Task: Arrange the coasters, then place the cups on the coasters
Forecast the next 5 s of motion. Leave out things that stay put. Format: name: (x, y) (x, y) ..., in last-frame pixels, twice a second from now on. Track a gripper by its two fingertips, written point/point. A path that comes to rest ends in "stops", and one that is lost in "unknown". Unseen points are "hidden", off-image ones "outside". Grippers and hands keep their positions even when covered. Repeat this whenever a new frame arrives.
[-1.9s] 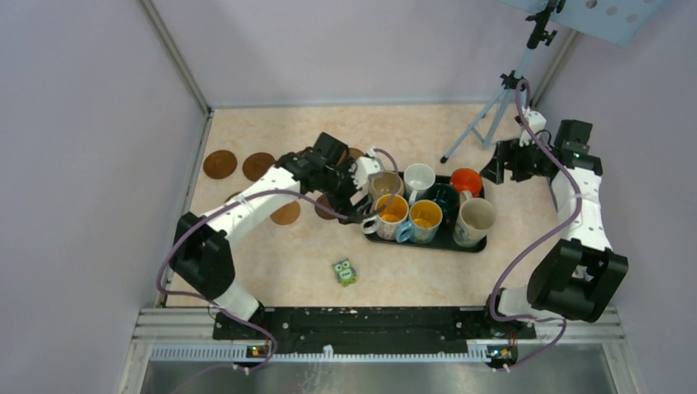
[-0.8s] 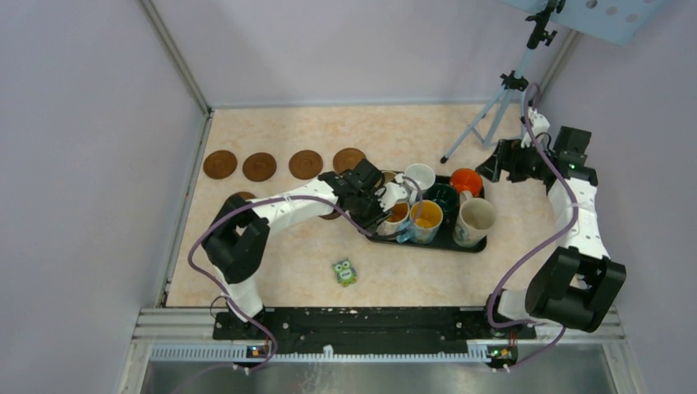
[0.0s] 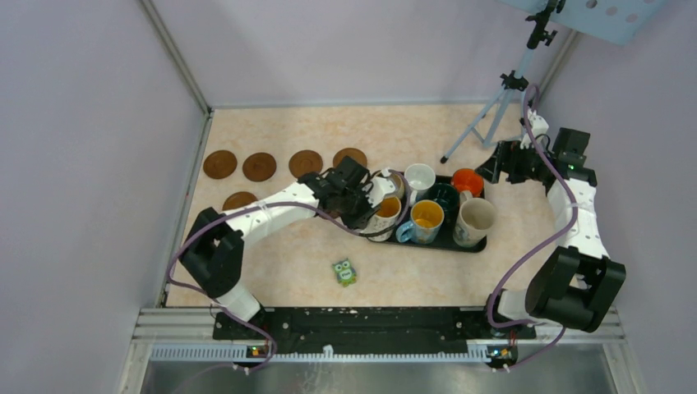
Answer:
white mug with yellow interior: (382, 217) (365, 195) (345, 165) (348, 147) stops
robot's left gripper: (363, 222)/(365, 227) (347, 203)/(350, 207) (330, 176)/(334, 180) (333, 156)/(337, 160) (335, 163)/(338, 166) (337, 158)/(340, 161) (337, 159)/(341, 161) (335, 153)/(349, 162) (327, 129)/(349, 146) (348, 150)/(365, 172) (385, 205)/(397, 228)

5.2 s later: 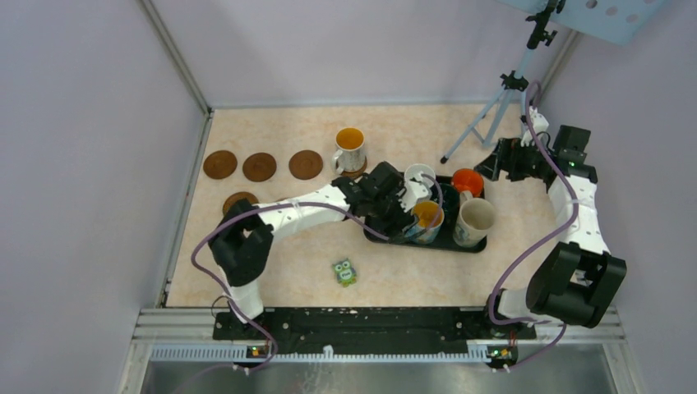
blue mug with yellow interior: (424, 222) (423, 222) (423, 223) (421, 223) (408, 201) (355, 148) (310, 123) (296, 131) (302, 142) (304, 150) (304, 152)
robot's left gripper: (391, 219)/(402, 239) (402, 227)/(409, 239) (407, 231)/(409, 237) (400, 230)/(402, 235) (397, 218)/(399, 222) (343, 149)/(347, 153) (294, 137)/(298, 140) (286, 146)/(290, 148) (291, 156)/(295, 159) (292, 162)/(295, 164) (292, 164)/(295, 166)

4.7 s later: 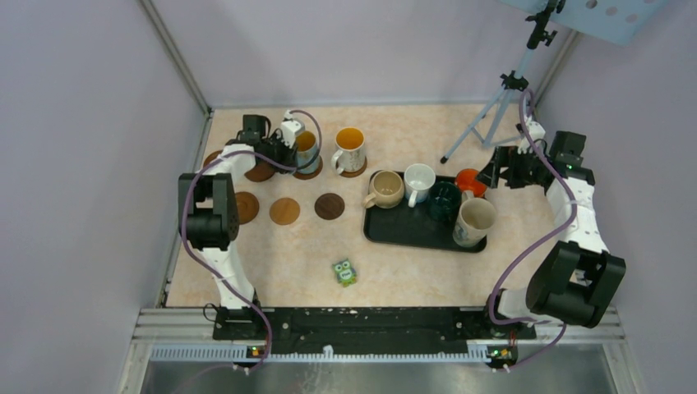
round beige cup: (386, 189) (386, 189) (386, 189) (386, 189) (386, 189) (386, 189) (386, 189) (386, 190) (388, 190) (386, 187) (370, 159)
robot's left gripper: (293, 165)/(296, 167) (292, 164)/(295, 166) (282, 142)/(298, 155) (330, 123)/(346, 143) (377, 167)/(389, 188) (371, 185)/(384, 203) (363, 194)/(373, 207) (370, 201)/(374, 206) (369, 203)/(372, 206) (370, 197)/(372, 200) (352, 165)/(355, 167)
robot's right gripper: (476, 177)/(500, 175) (476, 177)/(500, 175) (477, 176)/(501, 174) (499, 178)/(526, 177) (500, 194)/(523, 192) (479, 197)/(498, 194) (472, 193)/(491, 190) (470, 182)/(489, 181) (470, 180)/(489, 178) stops

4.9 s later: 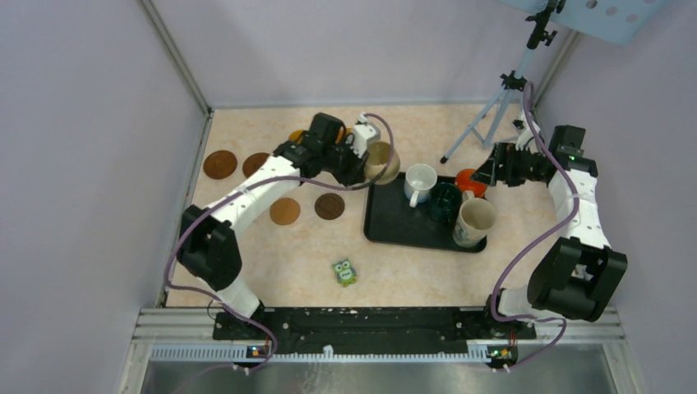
round beige cup: (379, 162) (290, 131) (228, 120) (213, 142) (216, 152) stops
robot's left gripper: (362, 176)/(364, 179) (275, 127)/(279, 128) (214, 141)/(218, 141) (206, 161)/(209, 162) (206, 170)/(210, 171) (206, 170)/(210, 171) (206, 171)/(210, 172) (195, 163)/(217, 170) (203, 124)/(229, 137) (251, 134)/(273, 151) (279, 149)/(298, 165)
robot's right gripper: (470, 177)/(489, 176) (469, 174)/(488, 173) (469, 170)/(488, 170) (469, 168)/(488, 167) (469, 168)/(488, 168) (469, 169)/(487, 169) (469, 169)/(487, 169) (469, 169)/(488, 169) (467, 175)/(489, 172) (450, 194)/(472, 187) (437, 201)/(454, 192)

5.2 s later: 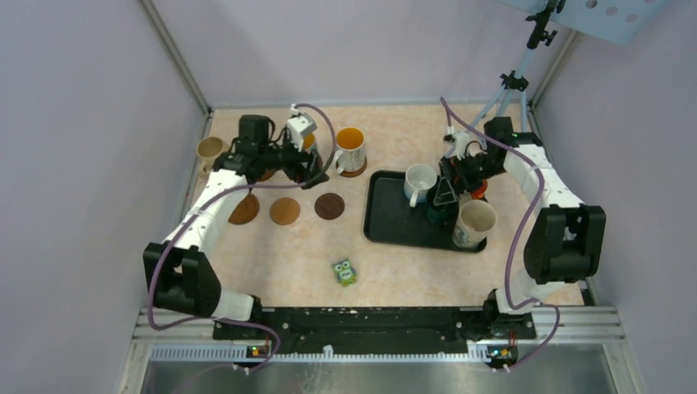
pale blue cup with white interior: (419, 183) (419, 183) (420, 183) (422, 183) (424, 182) (413, 175) (369, 171) (328, 183) (326, 198) stops
robot's left gripper: (312, 160)/(328, 177) (383, 192)/(397, 210) (403, 192)/(418, 206) (405, 191)/(411, 196) (407, 200)/(409, 202) (395, 195)/(398, 198) (352, 175)/(354, 178) (316, 211)/(318, 213) stops
robot's right gripper: (435, 203)/(451, 194) (435, 182)/(454, 174) (459, 165)/(479, 162) (458, 170)/(477, 168) stops

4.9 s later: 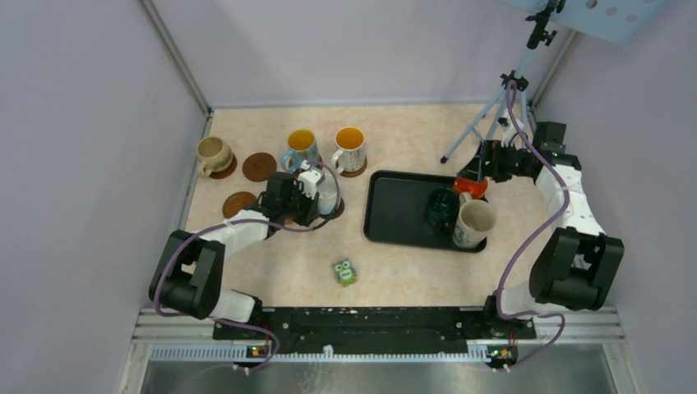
dark green cup: (442, 207) (442, 207) (442, 207) (442, 207) (441, 207) (436, 209) (425, 214) (411, 218) (405, 217) stops
large cream mug: (474, 222) (474, 222) (474, 222) (474, 222) (473, 222) (471, 222) (467, 222) (461, 221) (454, 221) stops
robot's left gripper: (316, 213)/(319, 214) (318, 212)/(320, 214) (315, 210)/(323, 215) (308, 202)/(328, 216) (304, 189)/(326, 205) (304, 189)/(326, 205) (305, 189)/(327, 204) (308, 187)/(329, 203) (312, 185)/(333, 201) (336, 173)/(348, 196) (418, 181)/(415, 207)
robot's right gripper: (459, 174)/(478, 172) (459, 174)/(478, 173) (459, 174)/(478, 173) (460, 177)/(480, 176) (457, 194)/(479, 188) (443, 211)/(461, 203) (432, 217)/(448, 207) (419, 224)/(433, 211) (413, 229)/(426, 213) (427, 189)/(448, 176) (476, 180)/(499, 179)

